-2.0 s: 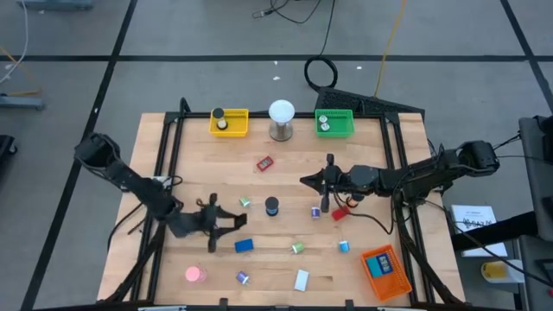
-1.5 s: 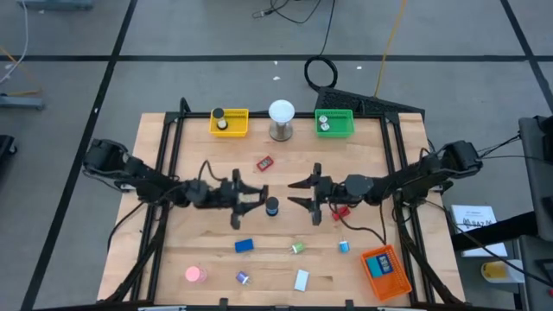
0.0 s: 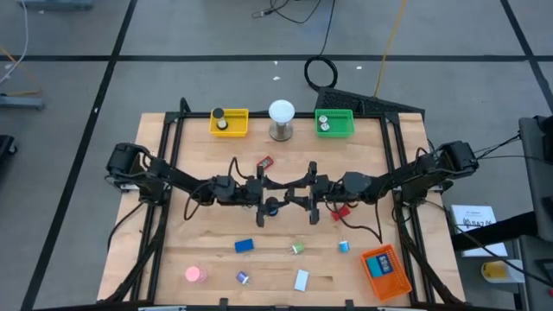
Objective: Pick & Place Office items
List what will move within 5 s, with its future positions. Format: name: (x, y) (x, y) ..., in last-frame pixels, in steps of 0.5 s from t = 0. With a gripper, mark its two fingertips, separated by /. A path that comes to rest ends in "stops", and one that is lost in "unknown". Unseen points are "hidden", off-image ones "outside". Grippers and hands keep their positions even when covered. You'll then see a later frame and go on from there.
black eraser: (289, 194) (294, 189) (301, 184) hidden hidden hidden hidden hidden hidden hidden hidden
robot's left gripper: (288, 187)/(289, 202) (268, 191)/(269, 205) (258, 193)/(259, 198) stops
robot's right gripper: (284, 195)/(284, 185) (287, 185)/(290, 176) (305, 188)/(309, 181) (333, 216)/(338, 210) (351, 235)/(356, 229) (361, 248)/(368, 242) (376, 259)/(384, 254) (380, 260)/(388, 256) (379, 261)/(387, 256) (381, 260)/(390, 255) (383, 267)/(386, 264)

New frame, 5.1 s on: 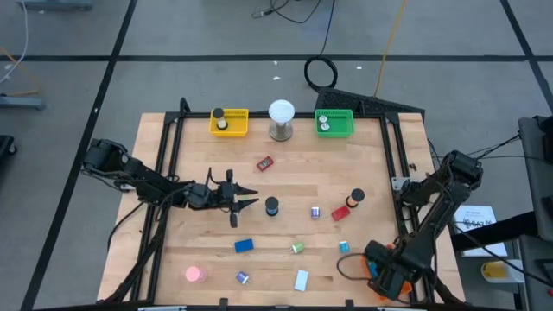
purple thread spool: (315, 213) (315, 213) (315, 213) (315, 213) (315, 213) hidden hidden hidden hidden (323, 221) hidden
robot's right gripper: (386, 271)/(387, 269) (395, 283)/(395, 283) (395, 277)/(395, 277) (386, 270)/(386, 270) (341, 236)/(341, 236) (320, 218)/(322, 215) (305, 236)/(306, 228) (316, 212)/(324, 204) (313, 213)/(321, 206) (312, 213)/(318, 206) (320, 220)/(330, 212)

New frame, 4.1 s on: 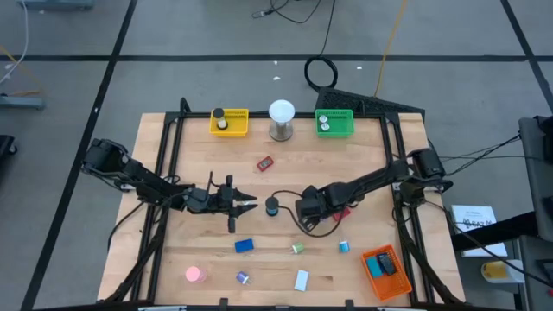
purple thread spool: hidden (323, 221) hidden hidden hidden hidden hidden hidden hidden (281, 177) (272, 180)
robot's left gripper: (257, 199)/(258, 205) (257, 199)/(258, 205) (257, 199)/(258, 205) (257, 199)/(258, 205) (257, 199)/(258, 205) (257, 199)/(258, 205) (257, 199)/(258, 205) (257, 199)/(258, 205) (257, 199)/(258, 205) (254, 171)/(256, 176) (259, 175)/(259, 175)
robot's right gripper: (313, 214)/(321, 207) (313, 214)/(320, 207) (319, 220)/(329, 212) (314, 221)/(321, 215) (310, 225)/(315, 215) (315, 227)/(318, 216) (316, 225)/(318, 217) (295, 200)/(298, 193) (285, 178)/(288, 172) (275, 180)/(277, 174) (266, 181)/(267, 175)

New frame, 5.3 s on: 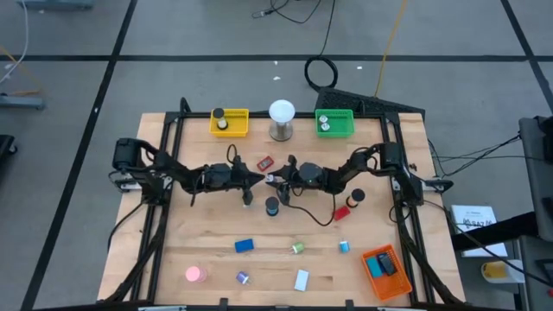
robot's left gripper: (265, 177)/(265, 177) (268, 177)/(268, 177) (268, 177)/(268, 177) (259, 174)/(259, 174) (251, 175)/(251, 176) stops
robot's right gripper: (266, 181)/(268, 174) (266, 181)/(268, 174) (266, 183)/(269, 173) (268, 176)/(271, 165) (278, 170)/(279, 169) (277, 166)/(278, 165) (275, 172)/(275, 172) (270, 177)/(272, 173) (271, 184)/(276, 174) (271, 182)/(273, 176) (278, 170)/(281, 164)

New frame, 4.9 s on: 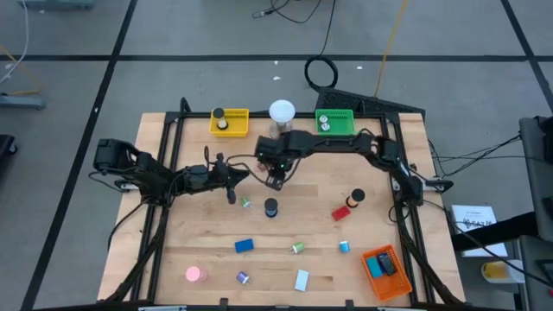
robot's right gripper: (275, 175)/(277, 169) (307, 165)/(311, 159) (329, 152)/(334, 149) (329, 145)/(334, 142) (328, 140)/(337, 135) (325, 150)/(332, 141) (326, 153)/(329, 142) (326, 154)/(327, 147) (324, 132)/(329, 127) (329, 120)/(334, 118) (327, 120)/(332, 117)

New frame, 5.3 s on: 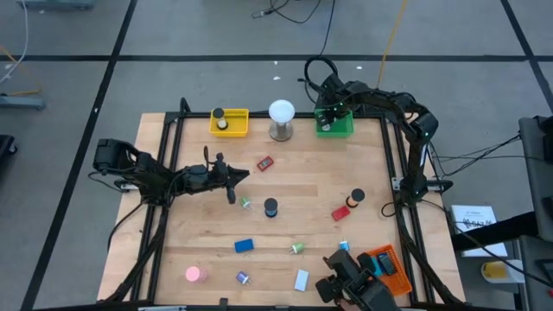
robot's right gripper: (326, 120)/(333, 117) (327, 109)/(334, 106) (337, 119)/(338, 119) (334, 122)/(334, 122) (332, 121)/(333, 121) (327, 127)/(327, 127) (333, 124)/(333, 124) (332, 123)/(332, 122) (328, 119)/(328, 119) (317, 131)/(317, 131) (310, 135)/(310, 135)

